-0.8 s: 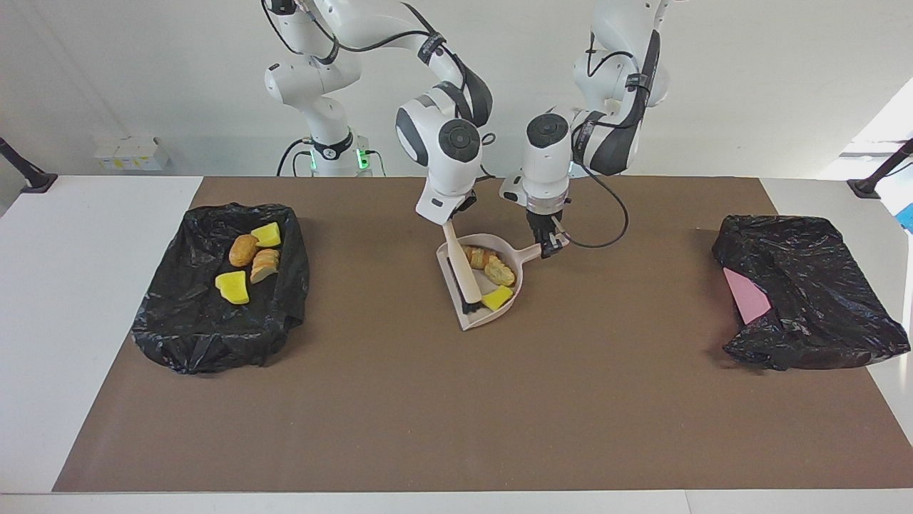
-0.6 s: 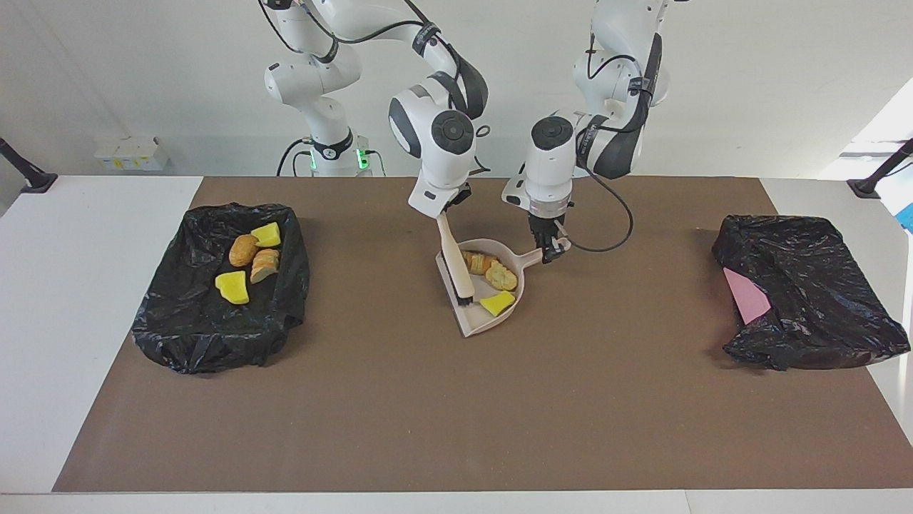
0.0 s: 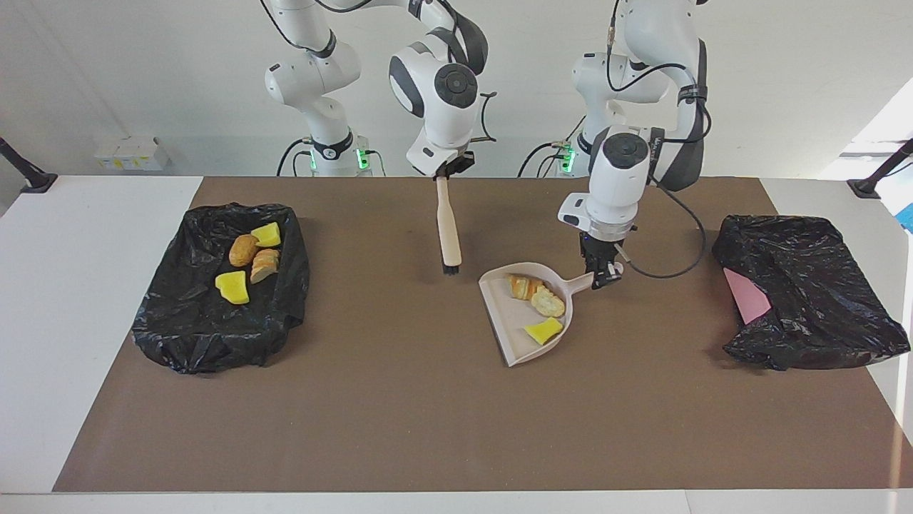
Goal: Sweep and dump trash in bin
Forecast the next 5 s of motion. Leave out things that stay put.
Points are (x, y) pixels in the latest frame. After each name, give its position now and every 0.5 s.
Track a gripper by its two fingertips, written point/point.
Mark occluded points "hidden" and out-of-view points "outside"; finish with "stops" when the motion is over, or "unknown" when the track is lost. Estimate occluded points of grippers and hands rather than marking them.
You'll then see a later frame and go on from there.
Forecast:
pale pink dustpan: (528, 310) (573, 314) (615, 297) (692, 276) (769, 260) (825, 255) (861, 256) (874, 240) (823, 258) (749, 279) (691, 298)
beige hand brush with black bristles: (448, 226) (480, 209) (491, 206) stops
striped croissant: (525, 288) (567, 290) (607, 272) (680, 254) (751, 241) (787, 247) (791, 264) (795, 268) (795, 268) hidden (795, 268)
pale bread slice: (548, 301) (593, 305) (635, 290) (711, 271) (790, 254) (812, 261) (782, 287) (782, 287) (782, 287) hidden (782, 287)
yellow sponge piece: (544, 330) (589, 337) (631, 323) (703, 301) (777, 284) (815, 287) (821, 306) (829, 306) stops
robot's left gripper: (590, 277)/(596, 288) (641, 280)/(648, 292) (690, 264)/(698, 277) (774, 247)/(783, 260) (860, 224)/(869, 236) outside outside outside (897, 182)/(912, 193) (799, 206)/(817, 214) (715, 223)/(733, 228)
robot's right gripper: (435, 178)/(445, 177) (474, 168)/(483, 168) (484, 168)/(493, 168) (485, 169)/(494, 169) (481, 169)/(497, 169) (477, 174)/(500, 174) (447, 171)/(484, 173) (339, 166)/(385, 165) (276, 149)/(327, 155) (250, 162)/(301, 171) (243, 162)/(292, 171)

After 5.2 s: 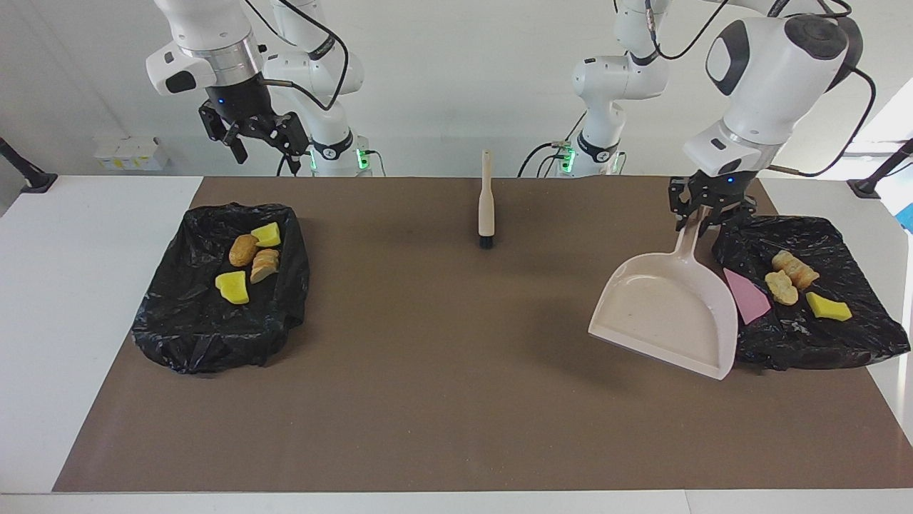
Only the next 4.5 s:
pale pink dustpan: (668, 306) (590, 324) (522, 341) (495, 345) stops
robot's left gripper: (681, 228)/(699, 233) (602, 248)/(618, 253) (523, 279)/(538, 282) (491, 281)/(505, 282) (507, 289)/(547, 288) (568, 302)/(611, 298) (635, 278)/(682, 278) (677, 244)/(726, 247) (684, 211)/(735, 214) (690, 197)/(743, 202)

